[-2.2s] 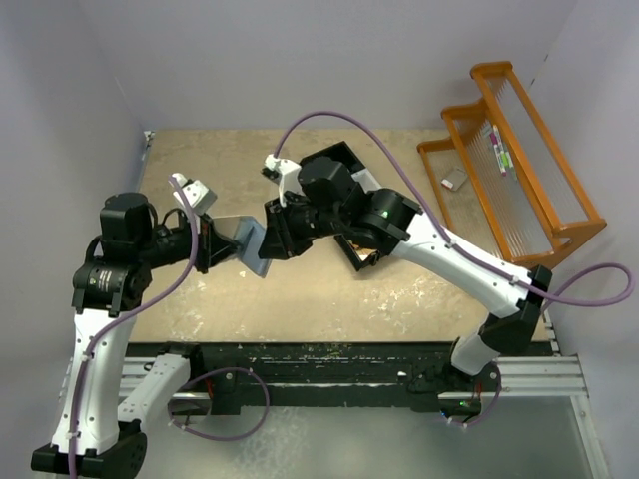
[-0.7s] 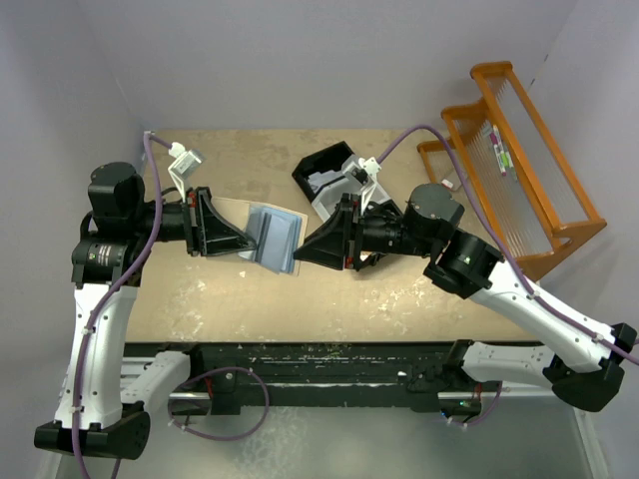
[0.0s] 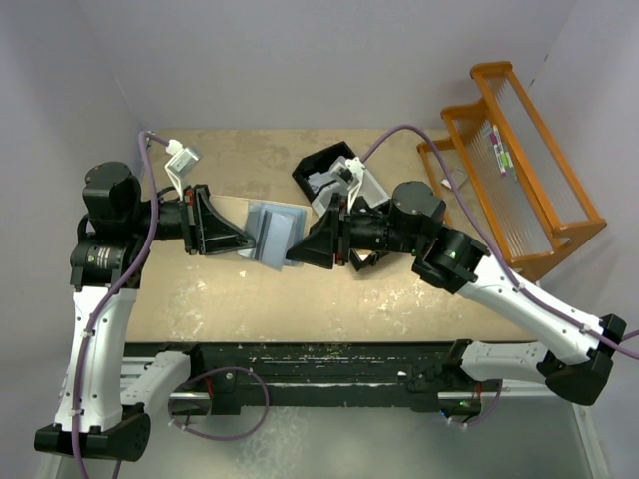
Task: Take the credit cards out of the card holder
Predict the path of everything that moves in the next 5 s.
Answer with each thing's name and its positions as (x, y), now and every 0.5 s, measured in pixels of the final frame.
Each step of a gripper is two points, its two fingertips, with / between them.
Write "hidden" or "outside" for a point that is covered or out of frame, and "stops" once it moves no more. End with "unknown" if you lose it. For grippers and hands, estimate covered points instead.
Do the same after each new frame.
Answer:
beige card holder with blue sleeves: (260, 233) (262, 225) (265, 212) hidden (282, 224) (273, 228) (270, 228) (277, 225) (274, 231) (270, 232) (260, 223)
silver VIP credit card: hidden hidden hidden hidden (270, 229) (260, 233) (255, 232) (257, 227) (254, 234) (252, 236) (248, 226)
robot's left gripper: (255, 239)/(255, 240) (255, 239)/(255, 240) (234, 216)/(253, 242) (218, 217)/(245, 242) (226, 225)/(250, 248) (243, 233)/(261, 244) (250, 234)/(255, 237) (255, 234)/(258, 238) (258, 240)/(258, 242) (257, 245)/(257, 246) (253, 229)/(254, 230)
robot's right gripper: (286, 252)/(289, 246) (276, 250)/(281, 244) (296, 220)/(297, 220) (312, 240)/(313, 239) (314, 237)/(316, 236) (297, 246)/(298, 245) (301, 246)/(302, 246) (298, 244)/(299, 243) (302, 251)/(303, 250) (299, 252)/(301, 250) (305, 225)/(320, 216)

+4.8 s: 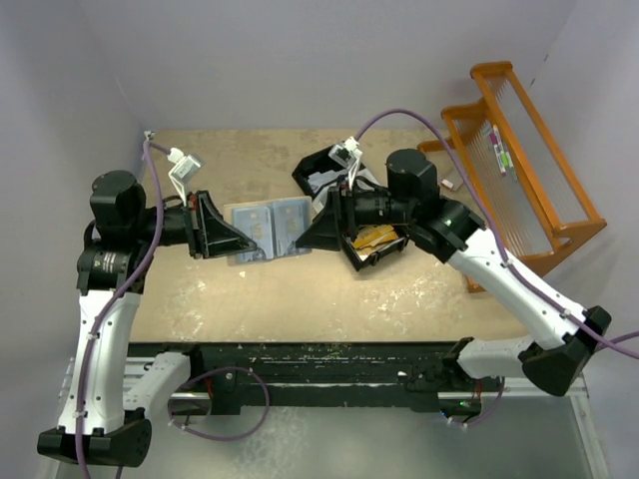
beige card holder with blue sleeves: (269, 230) (255, 220) (255, 225) (261, 234) stops
three-compartment tray: (353, 206) (353, 206) (353, 206) (351, 203) (341, 205) (339, 214) (338, 223) stops
robot's left gripper: (256, 241)/(256, 242) (246, 229)/(247, 229) (247, 236)/(248, 237) (251, 245)/(251, 246) (252, 246)/(252, 248) (252, 251)/(251, 253) (252, 251)/(251, 252) (254, 244)/(253, 246) stops
robot's right gripper: (297, 240)/(306, 229) (321, 207)/(349, 206) (347, 210)/(374, 218) (353, 206)/(371, 212) (359, 206)/(366, 207) (358, 218)/(366, 219) (345, 197)/(372, 200) (350, 180)/(363, 169) (273, 235)/(276, 225) (267, 242)/(269, 235) (261, 244)/(261, 243)

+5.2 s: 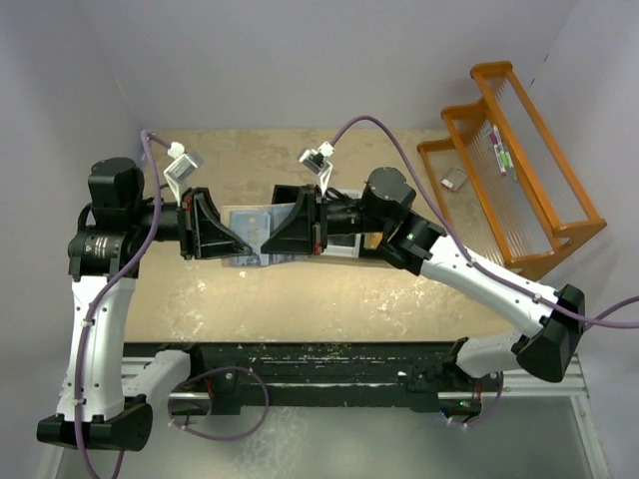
beige card holder with blue sleeves: (265, 235) (264, 237) (262, 236) (260, 236) (260, 236) (254, 217) (237, 201) (237, 211) (245, 215) stops
silver VIP credit card: (251, 237) (253, 239) (261, 238) (267, 237) (266, 237) (299, 220) (317, 207) (296, 208) (295, 218) (295, 228) (295, 228)
robot's left gripper: (253, 245)/(252, 247) (251, 248)/(251, 250) (251, 249)/(251, 251) (251, 248)/(250, 249) (251, 247)/(251, 248) (251, 233)/(251, 235) (234, 213)/(235, 214) (231, 226)/(232, 227) (238, 231)/(239, 233) stops
robot's right gripper: (262, 248)/(262, 247) (264, 257)/(264, 256) (266, 253)/(266, 253) (283, 245)/(283, 245) (277, 243)/(276, 241) (292, 233)/(292, 233) (321, 214)/(321, 214) (297, 209)/(297, 209) (293, 221)/(293, 221) (286, 218)/(296, 219) (281, 203)/(301, 203)

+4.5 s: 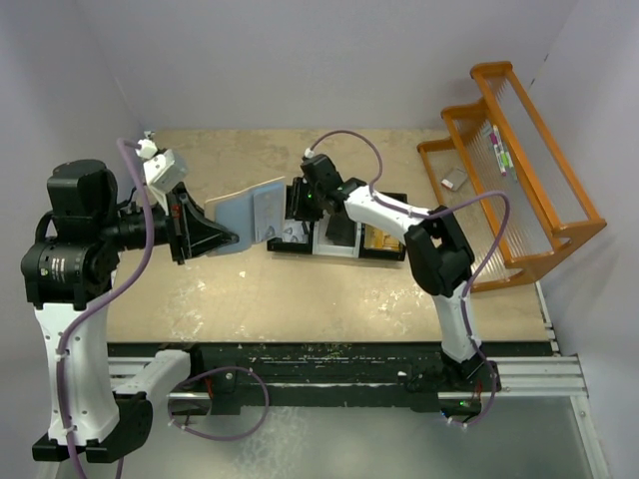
beige card holder with blue sleeves: (246, 216) (245, 211) (248, 207) (249, 209) (252, 216) (253, 236) (245, 272) (245, 266) (245, 261) (246, 256) (246, 246)
robot's left gripper: (238, 233)/(239, 235) (238, 230)/(239, 232) (243, 221)/(243, 223) (244, 223)/(244, 225) (241, 211)/(250, 234) (227, 214)/(247, 246) (236, 225)/(249, 253) (249, 250)/(251, 257) (251, 241)/(251, 243) (250, 229)/(250, 230) (249, 219)/(249, 221)
robot's right gripper: (286, 217)/(295, 218) (282, 204)/(303, 205) (299, 236)/(299, 222) (289, 226)/(283, 212) (282, 226)/(282, 226) (279, 238)/(280, 237) (270, 263)/(271, 262) (260, 264)/(260, 263) (275, 253)/(283, 238) (273, 240)/(273, 227) (285, 256)/(283, 241)

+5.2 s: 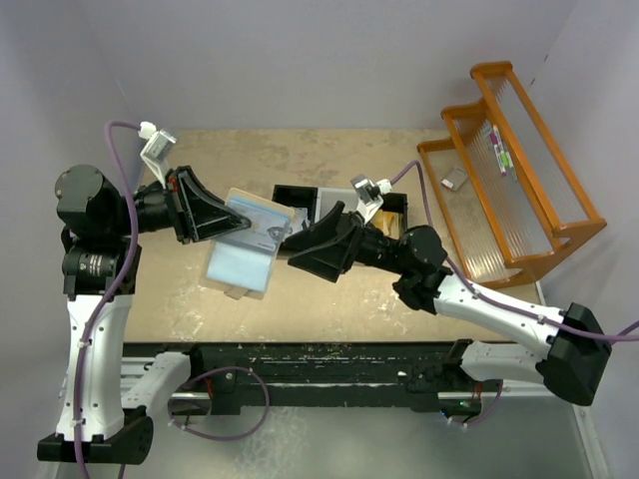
beige card holder with blue sleeves: (247, 243) (247, 245) (248, 269) (264, 278) (266, 267) (267, 251) (269, 247) (275, 252) (274, 246) (273, 240) (268, 229)
robot's left gripper: (250, 217)/(250, 218) (250, 219)/(250, 221) (248, 224)/(252, 242) (248, 240)/(251, 259) (254, 250)/(254, 252) (255, 236)/(256, 237) (258, 228)/(258, 229) (256, 229)/(260, 241) (259, 249)/(258, 254) (259, 244)/(259, 245) (256, 229)/(257, 230)
robot's right gripper: (289, 259)/(285, 241) (269, 237)/(268, 235) (258, 250)/(258, 249) (271, 260)/(271, 259) (261, 251)/(262, 250) (277, 243)/(290, 224) (265, 235)/(267, 230) (266, 240)/(267, 239) (263, 242)/(263, 242) (275, 216)/(286, 200) (303, 199)/(317, 182)

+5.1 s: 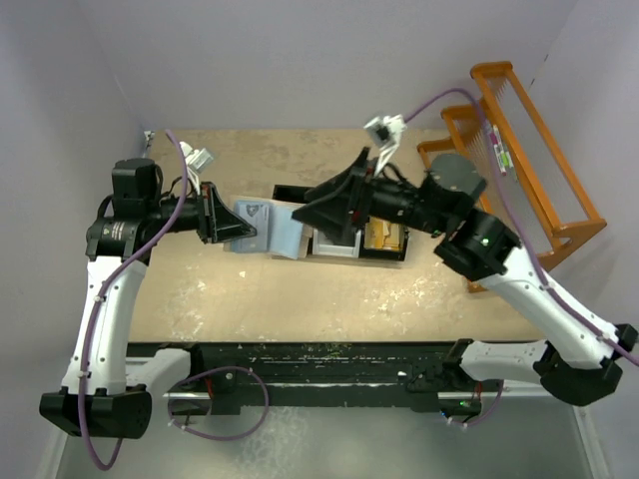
beige card holder with blue sleeves: (268, 228) (264, 222) (260, 222) (259, 225) (258, 228) (260, 226) (260, 223) (259, 224) (257, 222) (256, 226) (250, 235)
robot's right gripper: (290, 211)/(303, 194) (266, 249)/(280, 240) (266, 244)/(278, 236) (265, 243)/(276, 236) (264, 245)/(272, 239) (302, 230)/(311, 223) (289, 226)/(298, 216) (258, 233)/(268, 227) (254, 230)/(257, 228) (253, 233)/(253, 233) (254, 241)/(254, 241)

